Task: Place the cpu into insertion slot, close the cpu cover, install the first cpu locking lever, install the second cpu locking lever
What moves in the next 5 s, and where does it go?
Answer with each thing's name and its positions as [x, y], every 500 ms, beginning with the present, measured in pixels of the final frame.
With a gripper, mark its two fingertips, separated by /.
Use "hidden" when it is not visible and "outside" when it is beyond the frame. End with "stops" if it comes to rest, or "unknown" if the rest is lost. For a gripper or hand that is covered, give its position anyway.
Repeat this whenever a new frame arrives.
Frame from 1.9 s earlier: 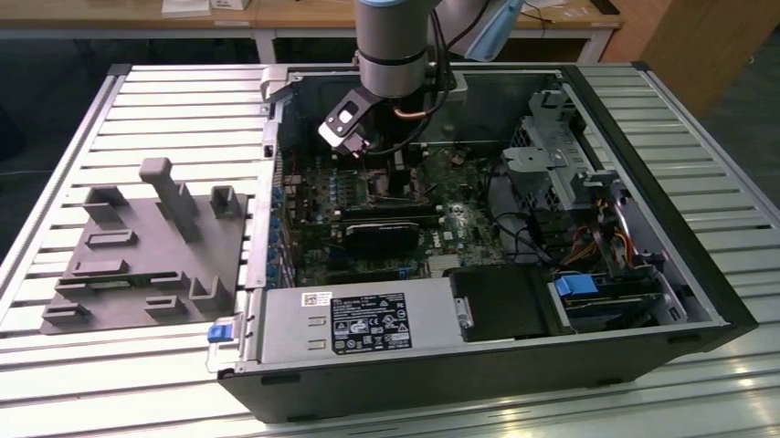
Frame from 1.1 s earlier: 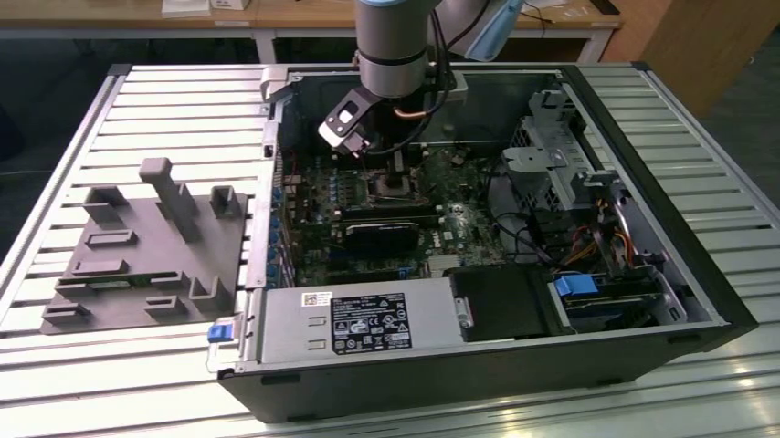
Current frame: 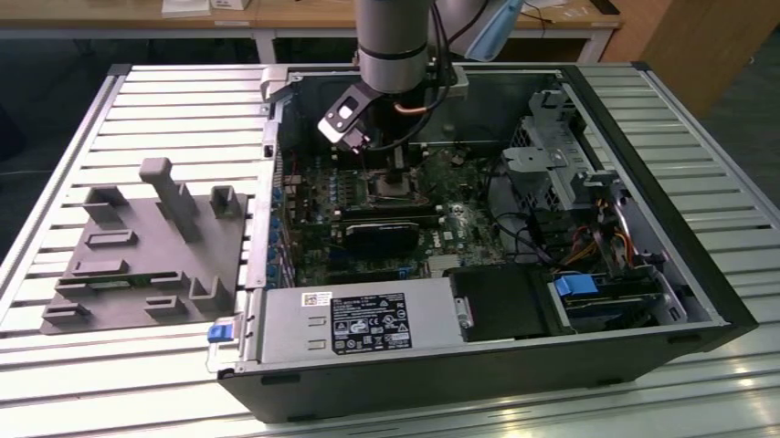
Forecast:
gripper: [396, 180]/[396, 180] [397, 174]/[397, 174] [398, 167]/[398, 166] [398, 159]/[398, 159] [399, 157]/[399, 156] [399, 157]/[399, 156] [399, 157]/[399, 156] [399, 154]/[399, 153] [399, 153]/[399, 153] [404, 153]/[404, 153] [415, 152]/[415, 152]

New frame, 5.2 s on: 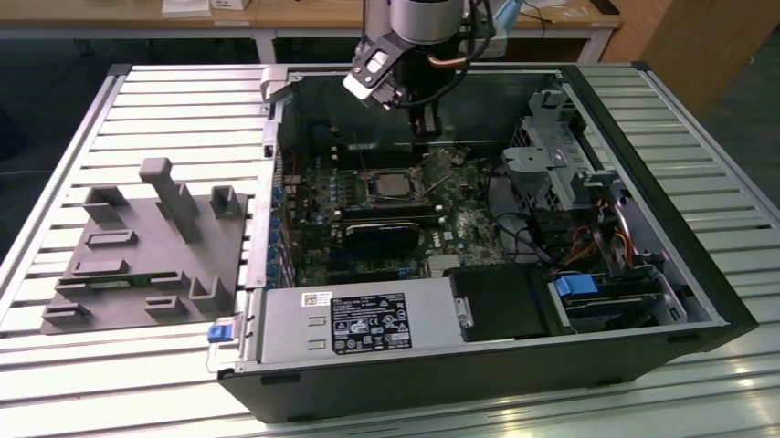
gripper: [421, 152]/[421, 152] [435, 152]/[435, 152] [448, 151]/[448, 151] [458, 151]/[458, 151] [465, 151]/[465, 151] [468, 154]/[468, 153] [467, 158]/[467, 158] [466, 163]/[466, 162] [465, 165]/[465, 165] [464, 165]/[464, 165] [456, 166]/[456, 166]

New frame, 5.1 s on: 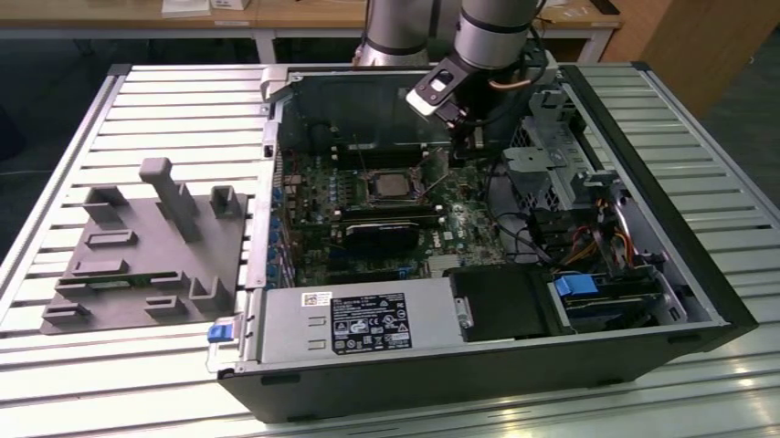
metal CPU locking lever: [434, 184] [433, 183] [431, 182] [429, 181] [425, 181] [421, 180] [418, 180] [416, 181] [414, 182] stops
gripper: [455, 166]/[455, 166] [451, 166]/[451, 166] [449, 166]/[449, 166] [444, 166]/[444, 166] [437, 166]/[437, 166] [431, 166]/[431, 166] [426, 166]/[426, 166] [424, 166]/[424, 166] [426, 166]/[426, 166] [420, 167]/[420, 167] [414, 169]/[414, 169]

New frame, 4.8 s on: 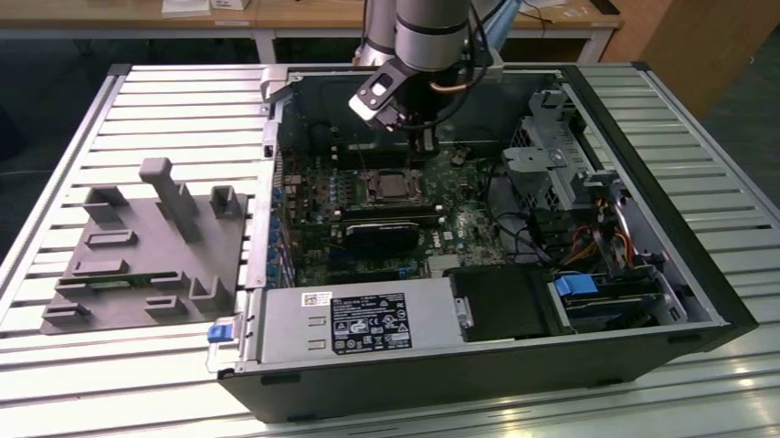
gripper: [416, 168]/[416, 168] [411, 170]/[411, 170] [405, 172]/[405, 172] [399, 174]/[399, 174] [396, 176]/[396, 176] stops

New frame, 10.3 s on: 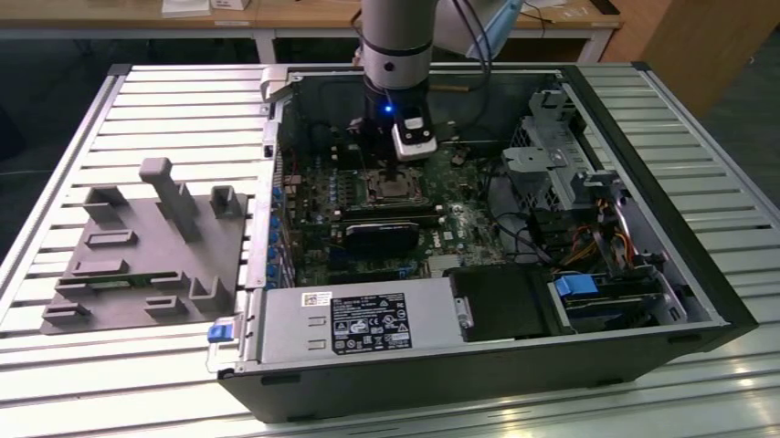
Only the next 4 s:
gripper: [394, 177]/[394, 177] [396, 177]/[396, 177] [396, 179]/[396, 179] [396, 180]/[396, 180] [396, 180]/[395, 180] [393, 180]/[393, 180] [388, 180]/[387, 180] [382, 181]/[382, 181] [379, 182]/[378, 182]

